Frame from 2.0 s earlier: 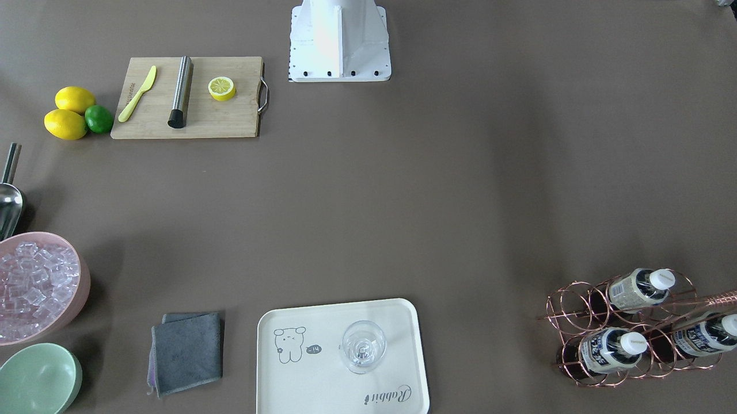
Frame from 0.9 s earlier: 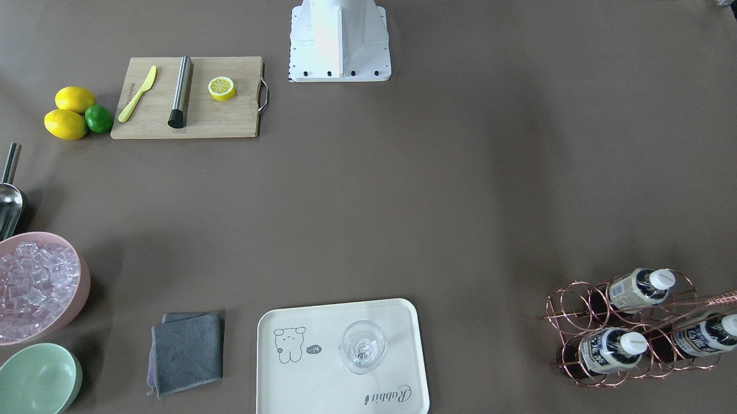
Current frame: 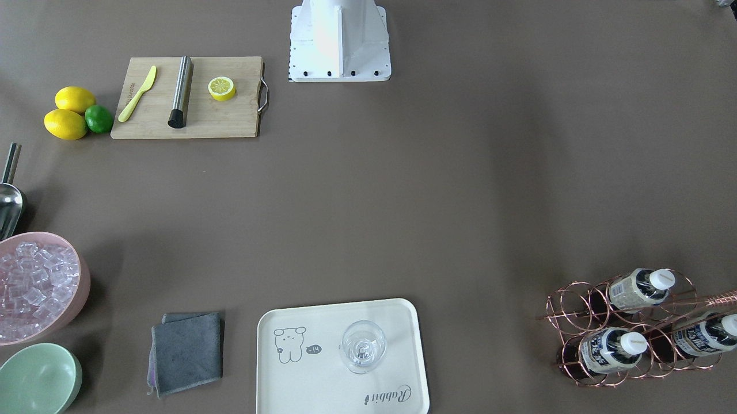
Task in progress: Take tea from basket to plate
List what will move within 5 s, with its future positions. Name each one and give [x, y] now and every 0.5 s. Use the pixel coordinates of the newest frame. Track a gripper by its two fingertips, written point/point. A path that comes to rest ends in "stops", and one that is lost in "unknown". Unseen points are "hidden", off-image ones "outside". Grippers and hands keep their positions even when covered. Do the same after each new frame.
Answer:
robot's left gripper: outside outside outside outside outside outside outside outside outside outside/[716, 226] outside

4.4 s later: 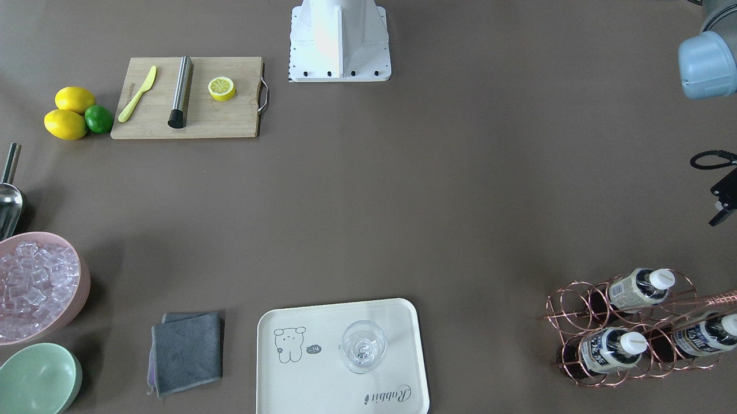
copper wire basket: [640, 329] [640, 329] [640, 329] [640, 328] [638, 326] [637, 324] [628, 286] [617, 243] [602, 207] [566, 195] [526, 182]
tea bottle with white cap: [602, 352] [602, 352] [602, 352] [602, 351] [601, 349] [600, 347] [586, 309] [571, 266] [551, 229] [514, 214] [475, 199]
tea bottle with white cap: [630, 292] [630, 292] [630, 292] [629, 291] [629, 290] [628, 289] [619, 249] [610, 205] [596, 168] [563, 159] [525, 149]
tea bottle with white cap: [696, 338] [696, 338] [696, 338] [695, 337] [694, 335] [693, 334] [687, 298] [679, 258] [666, 224] [628, 214] [586, 199]
robot's left gripper: outside/[719, 224] outside outside outside/[733, 261] outside/[720, 268] [725, 302]/[717, 287] outside/[731, 263] [725, 220]/[715, 204] [711, 133]/[701, 118] [687, 107]/[678, 93] [575, 109]/[570, 96]

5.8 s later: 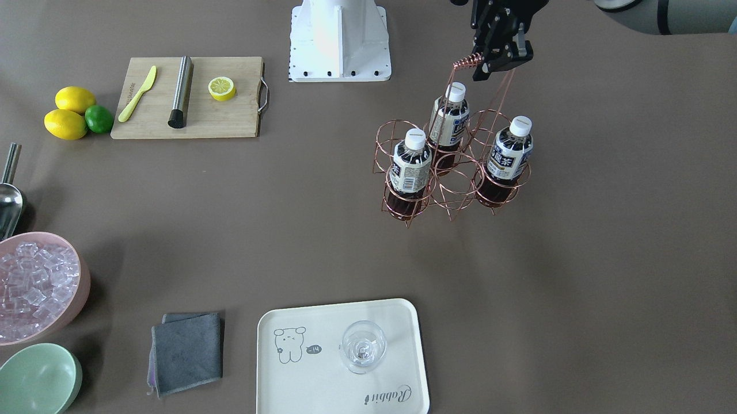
copper wire basket: [454, 156] [399, 151] [361, 149] [354, 148] [347, 149] [343, 151] stops
tea bottle with white cap: [408, 175] [353, 170] [314, 171] [309, 171] [303, 169] [298, 165] [298, 167] [298, 169] [298, 170] [296, 172] [290, 176]
tea bottle with white cap: [448, 128] [396, 128] [357, 129] [350, 128] [345, 127] [343, 127] [342, 129] stops
tea bottle with white cap: [504, 162] [447, 159] [407, 156] [400, 160] [394, 164] [388, 167] stops
robot's left gripper: [477, 83]/[472, 71] [404, 89]/[401, 77] [353, 79]/[351, 67] [343, 83]/[340, 72] [344, 98]/[342, 87] [345, 105]/[343, 94] stops
robot's right gripper: outside outside outside [12, 188]/outside [108, 200]/[65, 190] [173, 197]/[130, 187] [272, 172]/[232, 158] [296, 156]/[257, 143] [305, 161]/[270, 148] [309, 158]/[280, 147] [306, 153]/[290, 148]

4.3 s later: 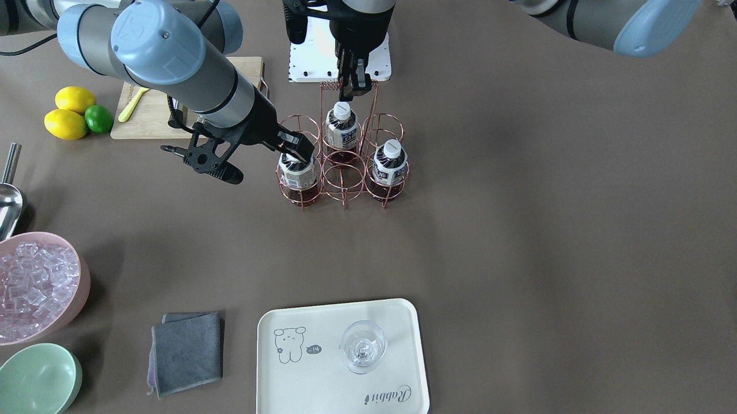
copper wire basket: [343, 153] [344, 154] [344, 155] [344, 155] [343, 156] [342, 156] [373, 158] [407, 159] [441, 161] [551, 191] [621, 233]
tea bottle with white cap: [298, 170] [292, 174] [287, 178] [281, 185] [280, 268] [279, 351] [279, 360] stops
tea bottle with white cap: [341, 132] [340, 133] [340, 135] [340, 136] [340, 136] [341, 136] [372, 137] [406, 138] [441, 139] [549, 167] [623, 207]
tea bottle with white cap: [388, 170] [389, 169] [390, 169] [391, 168] [391, 168] [391, 168] [424, 173] [461, 180] [498, 186] [612, 215] [682, 257]
robot's left gripper: [345, 105]/[343, 95] [346, 105]/[343, 94] [346, 105]/[344, 95] [346, 107]/[344, 96] [346, 106]/[344, 95] [346, 102]/[344, 91] [366, 91]/[363, 80] [408, 83]/[404, 73] [486, 98]/[482, 87] [630, 128]/[623, 116] outside
robot's right gripper: [308, 160]/[275, 147] [307, 155]/[289, 149] [296, 148]/[280, 142] [277, 158]/[259, 150] [267, 267]/[244, 260] [281, 337]/[258, 333] [295, 350]/[273, 349] [300, 348]/[266, 349] [284, 323]/[220, 329] [147, 249]/[83, 261] outside

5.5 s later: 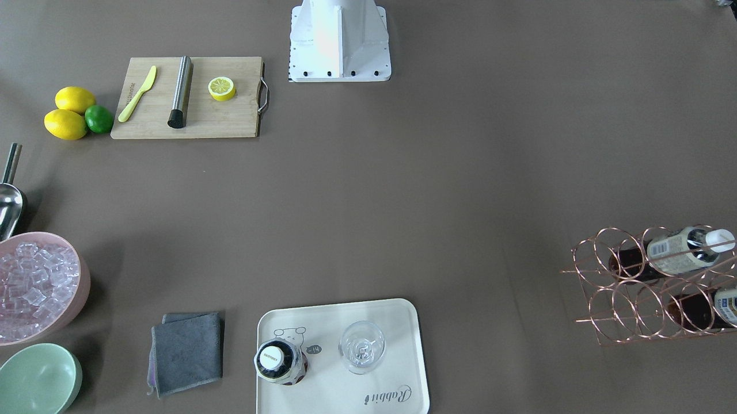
copper wire basket: [659, 284] [664, 306] [669, 329] [671, 343] [665, 342] stops
tea bottle with white cap: [670, 254] [674, 277] [677, 299] [678, 315] [672, 314] [668, 314] stops
tea bottle with white cap: [719, 308] [722, 330] [725, 353] [727, 368] [723, 367] stops

